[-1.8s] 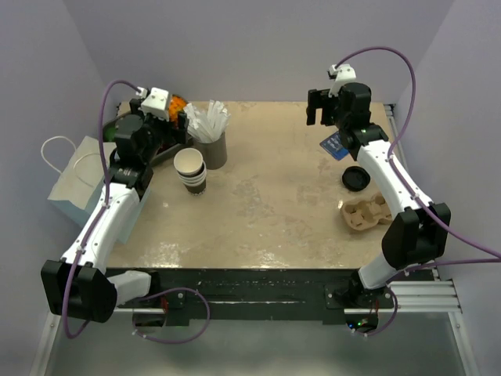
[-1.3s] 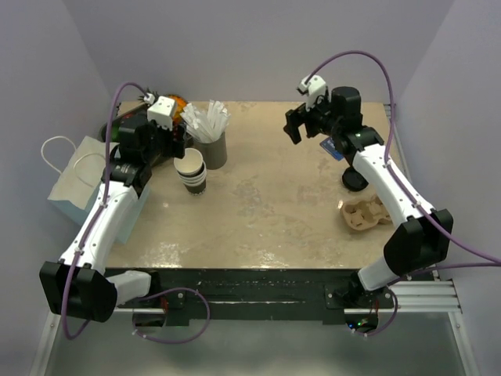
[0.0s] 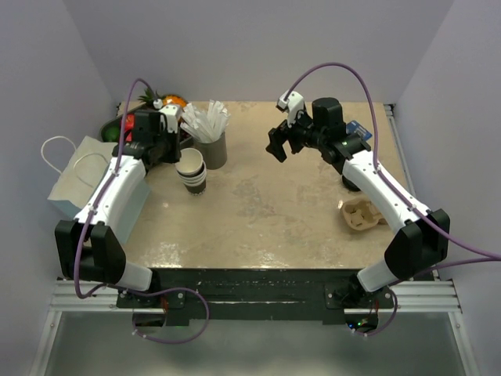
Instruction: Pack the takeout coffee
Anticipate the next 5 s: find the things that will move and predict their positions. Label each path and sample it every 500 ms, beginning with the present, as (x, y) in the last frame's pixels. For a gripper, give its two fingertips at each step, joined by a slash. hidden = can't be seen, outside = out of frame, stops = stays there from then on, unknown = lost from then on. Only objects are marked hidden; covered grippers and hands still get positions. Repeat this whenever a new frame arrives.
dark paper coffee cup: (190, 166) (190, 159) (187, 138) (230, 161) (257, 185) (265, 194) stops
robot's left gripper: (177, 154)/(180, 155) (178, 148)/(178, 148) (175, 127)/(175, 127) (225, 140)/(225, 140) (259, 176)/(259, 176) (264, 177)/(264, 177) (264, 178)/(265, 179) (261, 173)/(269, 182) (250, 142)/(260, 156) (244, 146)/(255, 159) (245, 148)/(255, 160)
robot's right gripper: (267, 148)/(286, 129) (267, 149)/(286, 130) (267, 146)/(286, 128) (293, 136)/(315, 123) (307, 154)/(328, 140) (310, 158)/(331, 144) (310, 163)/(331, 148) (313, 165)/(333, 150) (336, 189)/(347, 174) (345, 188)/(352, 176) (353, 178)/(359, 171)

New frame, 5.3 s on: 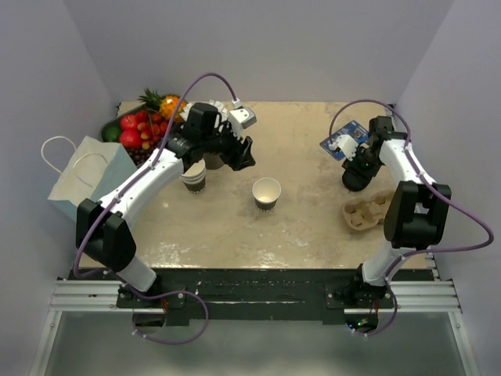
robot's right gripper: (360, 182)/(365, 173) (362, 190)/(364, 179) (363, 188)/(364, 179) (363, 189)/(364, 181) (363, 188)/(364, 183) (363, 187)/(363, 186) (359, 185)/(360, 184) (358, 189)/(359, 183) (357, 188)/(358, 183) stops

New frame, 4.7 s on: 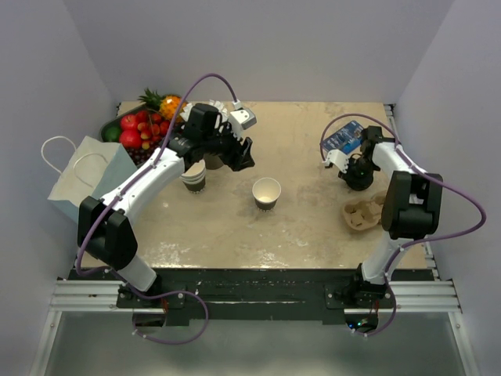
black plastic lid: (359, 178) (357, 173) (352, 165) (314, 161) (276, 176) (275, 181) (274, 179) (272, 178) (269, 179) stops
robot's left gripper: (244, 151)/(254, 163) (244, 151)/(254, 163) (245, 152)/(254, 164) (248, 157)/(252, 174) (266, 162)/(263, 183) (268, 165)/(264, 182) (266, 173)/(265, 179) (265, 178)/(264, 183) (257, 174)/(258, 178) (260, 179)/(262, 182) (259, 183)/(261, 186)
robot's right gripper: (356, 188)/(356, 186) (356, 185)/(357, 185) (352, 173)/(352, 172) (302, 166)/(303, 166) (276, 180)/(276, 180) (274, 184)/(274, 184) (274, 185)/(274, 184) (277, 164)/(279, 158) (288, 150)/(292, 145) (286, 163)/(290, 159) (280, 175)/(285, 170)

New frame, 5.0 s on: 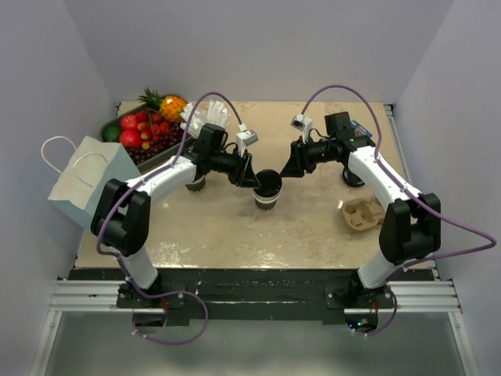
robot's right gripper: (280, 175)/(285, 170) (276, 178)/(282, 172) (273, 177)/(279, 172) (270, 177)/(276, 172) (269, 176)/(275, 171) (270, 180)/(277, 175) (273, 186)/(280, 182) stops

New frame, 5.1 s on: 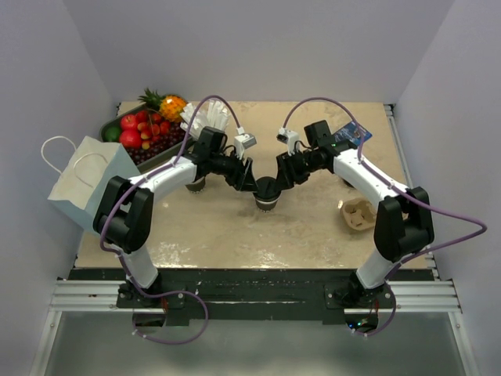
robot's left gripper: (253, 183)/(259, 190) (255, 183)/(261, 189) (255, 185)/(260, 191) (257, 186)/(262, 193) (257, 183)/(263, 190) (257, 180)/(264, 190) (254, 178)/(263, 188) (250, 183)/(259, 192) (249, 188)/(258, 196) (238, 181)/(246, 198) (237, 185)/(247, 198)
robot's right gripper: (274, 189)/(282, 185) (273, 190)/(282, 186) (274, 192)/(282, 187) (274, 194)/(283, 189) (270, 198)/(279, 193) (267, 194)/(275, 190) (265, 191)/(274, 188) stops

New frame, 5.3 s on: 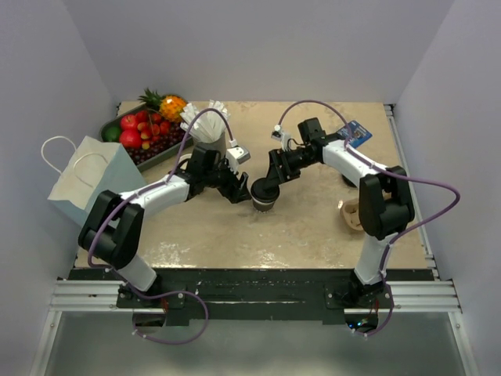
dark paper coffee cup: (265, 195) (266, 196) (266, 197) (267, 198) (266, 204) (268, 207) stops
black plastic lid: (265, 190) (266, 191) (266, 192) (267, 195) (266, 200) (268, 203) stops
robot's right gripper: (263, 188)/(273, 184) (261, 191)/(271, 187) (261, 191)/(271, 187) (260, 193)/(269, 189) (259, 195)/(269, 191) (261, 195)/(271, 190) (266, 195)/(277, 189) (274, 183)/(285, 172) (278, 212)/(279, 194) (279, 216)/(277, 201) (277, 216)/(275, 208)

